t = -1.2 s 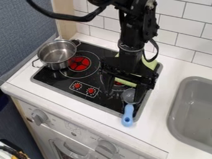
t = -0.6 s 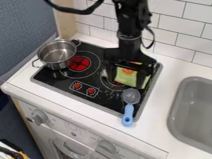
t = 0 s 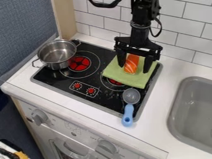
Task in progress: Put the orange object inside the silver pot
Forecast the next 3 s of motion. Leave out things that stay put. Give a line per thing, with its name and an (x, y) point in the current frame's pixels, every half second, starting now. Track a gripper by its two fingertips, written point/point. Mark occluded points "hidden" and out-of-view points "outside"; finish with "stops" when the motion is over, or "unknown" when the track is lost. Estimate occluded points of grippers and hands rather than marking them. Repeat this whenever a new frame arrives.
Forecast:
orange salmon sushi toy: (132, 64) (131, 64) (128, 63) (94, 49) (63, 51) (53, 53) (57, 54)
black robot gripper: (121, 67)/(145, 73) (118, 64)/(140, 70) (119, 67)/(134, 70) (85, 53)/(101, 55) (55, 56)/(71, 58) (44, 57)/(60, 59) (48, 56)/(65, 59)

